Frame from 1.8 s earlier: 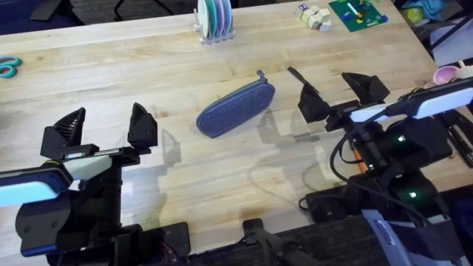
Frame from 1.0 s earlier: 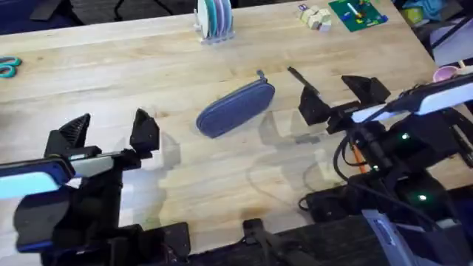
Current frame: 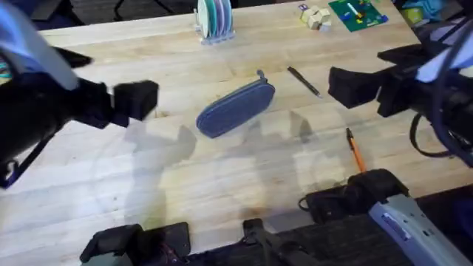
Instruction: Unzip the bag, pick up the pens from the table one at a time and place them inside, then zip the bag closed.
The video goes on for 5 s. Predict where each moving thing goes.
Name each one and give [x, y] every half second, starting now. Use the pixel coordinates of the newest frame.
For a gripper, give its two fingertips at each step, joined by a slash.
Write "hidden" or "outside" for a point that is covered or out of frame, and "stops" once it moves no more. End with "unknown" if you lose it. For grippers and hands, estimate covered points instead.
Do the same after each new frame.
robot's left gripper: [93, 57]/[147, 75] [167, 82]/[191, 121] [194, 94]/[205, 128] [207, 94]/[215, 125] [209, 97]/[217, 127] [213, 112]/[213, 112] stops
robot's right gripper: [335, 65]/[380, 51] [332, 67]/[376, 53] [332, 67]/[376, 53] [332, 67]/[376, 53] [332, 67]/[376, 53] [320, 70]/[360, 59] [278, 64]/[305, 55] [251, 69]/[274, 59] [247, 79]/[269, 72] [253, 76]/[260, 74] [257, 72]/[257, 72]

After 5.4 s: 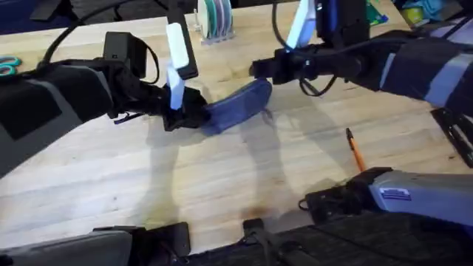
robot's left gripper: [213, 112]/[213, 112] [213, 112]/[213, 112] [212, 112]/[212, 112] [212, 112]/[212, 112] [210, 97]/[217, 128] [191, 91]/[203, 123] [178, 85]/[193, 118] stops
robot's right gripper: [251, 70]/[251, 70] [223, 85]/[223, 85] [195, 94]/[195, 94] [203, 99]/[232, 84] [239, 101]/[265, 79] [243, 87]/[260, 48] [245, 80]/[245, 30] [241, 70]/[240, 56] [241, 84]/[241, 84] [239, 90]/[239, 90] [235, 100]/[235, 100]

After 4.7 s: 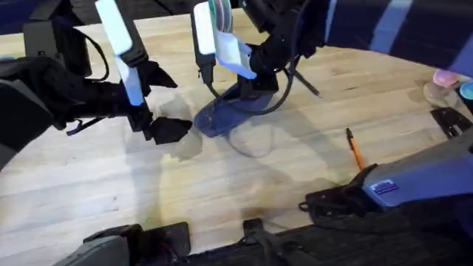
robot's right gripper: [238, 93]/[238, 93] [234, 100]/[234, 100] [237, 116]/[231, 85] [238, 116]/[232, 85] [242, 98]/[240, 58] [282, 54]/[308, 25] [309, 53]/[340, 34] [310, 57]/[341, 38] [299, 71]/[326, 58] [290, 88]/[313, 77] [291, 88]/[315, 78]

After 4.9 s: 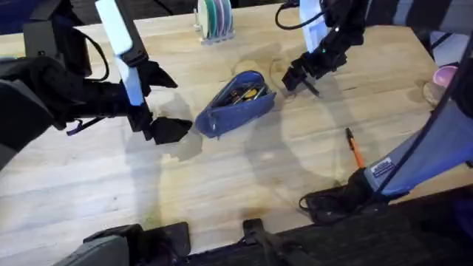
black pen: [305, 82] [305, 79] [302, 73] [291, 53] hidden hidden hidden hidden [241, 97] stops
robot's right gripper: [291, 87]/[316, 76] [303, 82]/[304, 82] [307, 66]/[307, 66] [287, 39]/[287, 39] [267, 74]/[267, 74] [261, 88]/[261, 88] [240, 95]/[240, 95] [244, 115]/[223, 87] [246, 103]/[233, 68] [261, 78]/[270, 35] [312, 69]/[343, 39]

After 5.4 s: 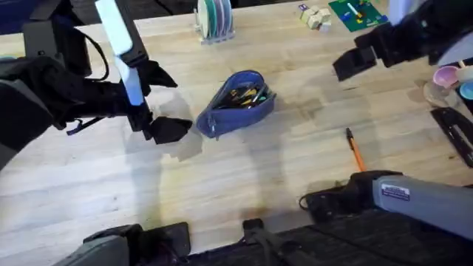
orange pen: [356, 151] [356, 151] [356, 151] [356, 151] [356, 151] [356, 151] [356, 151] [351, 147] [340, 139] [347, 113] [323, 80]
robot's right gripper: [344, 74]/[384, 60] [389, 77]/[445, 73] [370, 114]/[417, 117] [364, 113]/[409, 118] [350, 119]/[390, 126] [341, 123]/[377, 130] [329, 128]/[361, 137] [342, 133]/[344, 133] [350, 117]/[350, 117] [360, 86]/[360, 86] [335, 54]/[335, 54]

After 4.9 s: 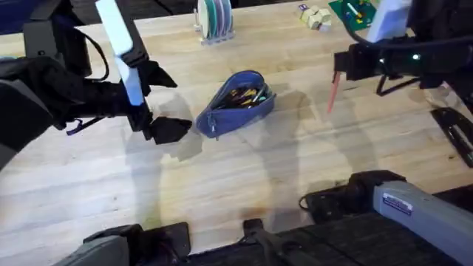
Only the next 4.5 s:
orange pen: [335, 86] [278, 56] [257, 75] hidden hidden hidden [248, 102] hidden hidden hidden
robot's left gripper: [177, 85]/[192, 118] [177, 85]/[192, 118] [177, 85]/[192, 118] [177, 85]/[192, 118] [177, 85]/[192, 118] [177, 85]/[192, 118] [174, 90]/[189, 122] [174, 94]/[187, 125] [172, 92]/[184, 122] [167, 95]/[179, 125]
robot's right gripper: [341, 59]/[341, 59] [276, 32]/[276, 32] [237, 69]/[237, 69] [226, 91]/[226, 90] [224, 100]/[224, 99] [225, 116]/[225, 81] [222, 100]/[231, 62] [217, 88]/[242, 55] [207, 117]/[235, 89] [204, 114]/[238, 102]

